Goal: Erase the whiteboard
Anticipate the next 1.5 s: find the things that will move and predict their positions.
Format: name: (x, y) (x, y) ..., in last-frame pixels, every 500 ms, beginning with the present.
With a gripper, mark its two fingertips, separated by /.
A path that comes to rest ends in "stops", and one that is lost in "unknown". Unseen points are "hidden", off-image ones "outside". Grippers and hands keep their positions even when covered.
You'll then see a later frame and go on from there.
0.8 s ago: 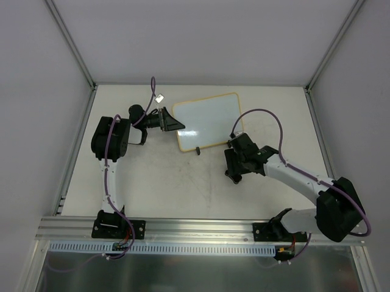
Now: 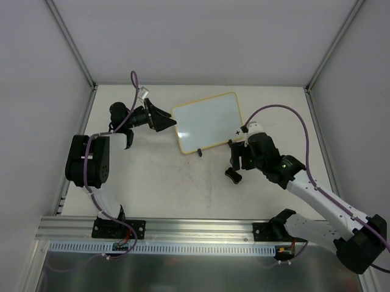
left gripper: (177, 122)/(171, 116) (168, 127)/(154, 122) (160, 140)/(140, 135) (157, 152)/(138, 146)
right gripper: (233, 170)/(243, 166) (239, 171)/(249, 166) (241, 174)/(251, 169) (241, 176)/(251, 172)

